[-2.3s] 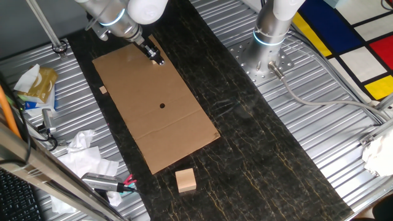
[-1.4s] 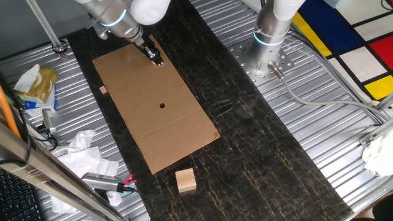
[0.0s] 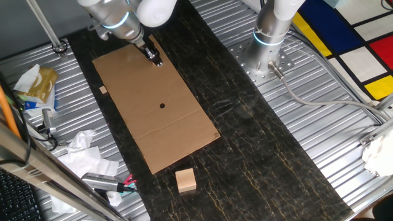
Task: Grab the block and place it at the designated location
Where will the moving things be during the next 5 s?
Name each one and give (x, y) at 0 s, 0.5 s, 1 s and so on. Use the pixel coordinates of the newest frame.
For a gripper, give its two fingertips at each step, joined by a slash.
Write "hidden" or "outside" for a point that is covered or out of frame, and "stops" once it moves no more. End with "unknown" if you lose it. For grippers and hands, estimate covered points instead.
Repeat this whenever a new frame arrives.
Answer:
gripper: (160, 63)/(154, 53) (157, 60)/(151, 50) (156, 58)/(150, 48) (154, 59)/(148, 49) (154, 59)/(148, 49) (153, 59)/(147, 49) (151, 60)/(146, 50) stops

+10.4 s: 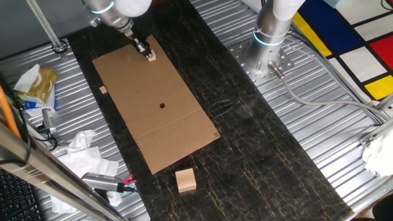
small wooden block: (151, 55) (151, 60) (152, 66) (152, 74) (155, 82) (158, 86) (158, 88) (156, 92) (154, 96) stops
gripper: (151, 56)/(149, 52) (150, 59)/(149, 55) (151, 66)/(149, 61) (152, 75)/(150, 70) (155, 84)/(153, 79) (159, 88)/(156, 83) (159, 89)/(156, 84) (157, 93)/(154, 88) (155, 97)/(153, 92) stops

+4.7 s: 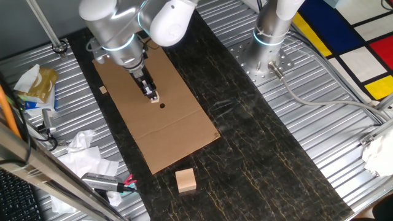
small wooden block: (154, 97) (155, 98) (156, 100) (157, 101) (158, 101) stops
gripper: (154, 98)/(152, 93) (154, 99)/(152, 94) (157, 101)/(155, 96) (157, 102)/(156, 97) (158, 102)/(157, 97) stops

